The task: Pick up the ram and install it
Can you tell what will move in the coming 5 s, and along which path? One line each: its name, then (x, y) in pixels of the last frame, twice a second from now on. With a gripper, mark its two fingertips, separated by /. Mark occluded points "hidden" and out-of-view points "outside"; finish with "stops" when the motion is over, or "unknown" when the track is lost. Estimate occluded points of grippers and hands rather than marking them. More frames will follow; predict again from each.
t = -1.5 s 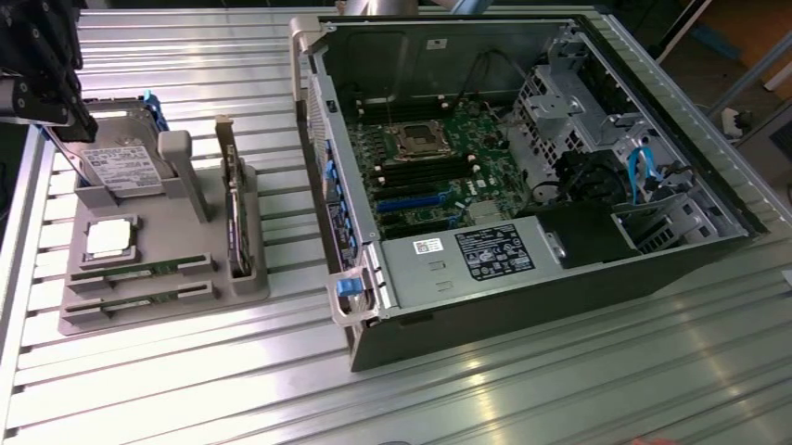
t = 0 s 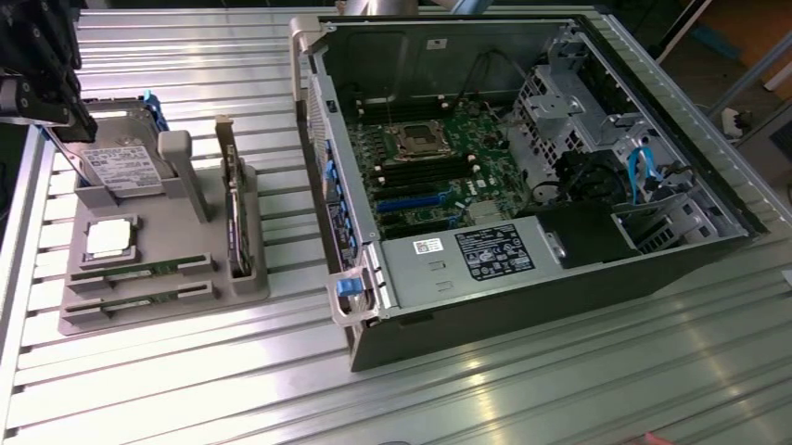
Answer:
gripper: (82, 131)/(82, 132) (82, 132)/(82, 132) (82, 134)/(82, 135) (82, 137)/(82, 138) (81, 141)/(81, 142) (81, 145)/(81, 145) (80, 149)/(80, 149) (80, 154)/(80, 155) (99, 181)/(97, 197) (105, 191)/(103, 207) (109, 197)/(107, 213)

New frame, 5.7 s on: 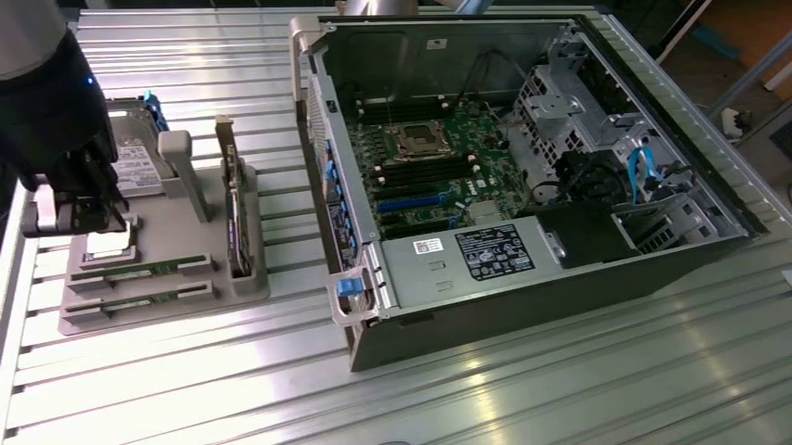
gripper: (115, 207)/(113, 222) (120, 216)/(118, 231) (123, 222)/(122, 237) (126, 227)/(124, 241) (126, 227)/(125, 242) (126, 230)/(125, 245) (126, 235)/(124, 250) (126, 236)/(125, 251) (130, 243)/(129, 257) (133, 249)/(132, 264) (136, 255)/(135, 270)

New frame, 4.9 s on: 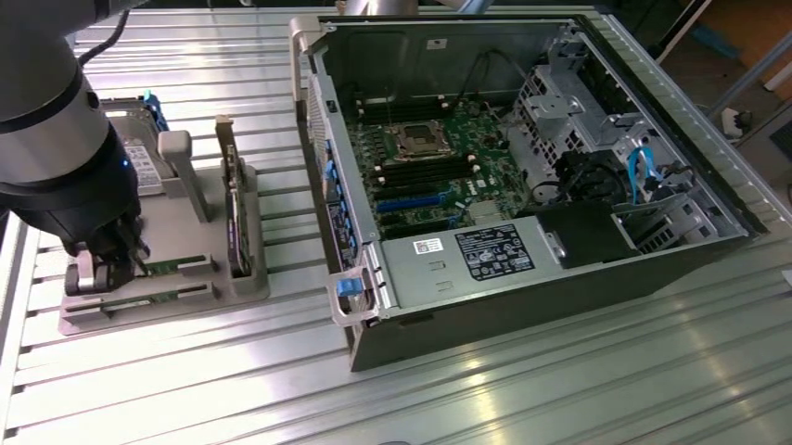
gripper: (136, 254)/(135, 269) (139, 260)/(138, 274) (142, 265)/(141, 279) (144, 270)/(143, 284) (146, 273)/(145, 287) (147, 274)/(146, 288) (147, 275)/(145, 290) (148, 275)/(147, 290) stops

